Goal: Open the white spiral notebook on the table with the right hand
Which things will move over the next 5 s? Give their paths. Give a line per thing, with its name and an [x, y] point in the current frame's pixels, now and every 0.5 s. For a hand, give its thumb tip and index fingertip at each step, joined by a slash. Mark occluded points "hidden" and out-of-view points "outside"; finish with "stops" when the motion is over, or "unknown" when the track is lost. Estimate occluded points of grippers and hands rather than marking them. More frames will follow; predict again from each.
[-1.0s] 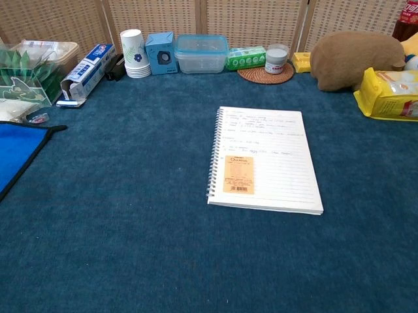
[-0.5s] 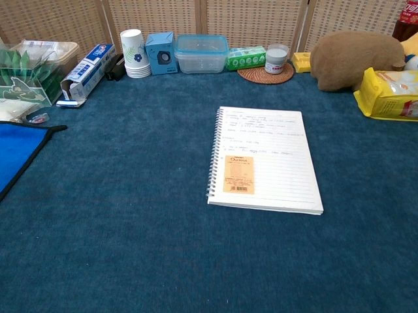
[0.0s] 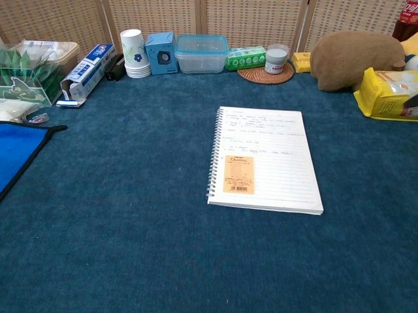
white spiral notebook: [263, 158] [263, 158] [263, 158] [263, 158] [260, 158] [255, 156] [246, 150] [236, 142] [231, 137] [217, 128] [201, 124]
silver five-fingered robot hand: [417, 181]/[404, 105] [361, 194]/[334, 121] [343, 207]/[313, 135] [335, 215]/[303, 143] [321, 211]/[289, 141] [309, 207]/[277, 134] [288, 187]/[262, 110] [260, 144]/[243, 62] [222, 90]/[211, 2] [178, 74]/[168, 0] [165, 93]/[146, 14]

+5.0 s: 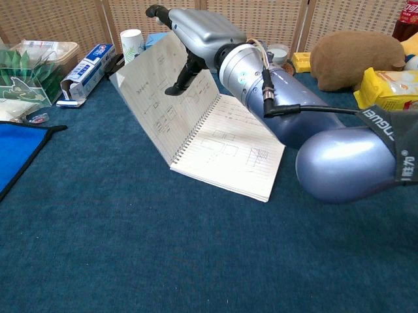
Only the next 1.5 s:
white spiral notebook: [201, 124] [199, 137] stops
silver five-fingered robot hand: [165, 93]/[146, 14] [189, 88]/[169, 9] [283, 109]/[262, 39] [376, 129]/[360, 59]

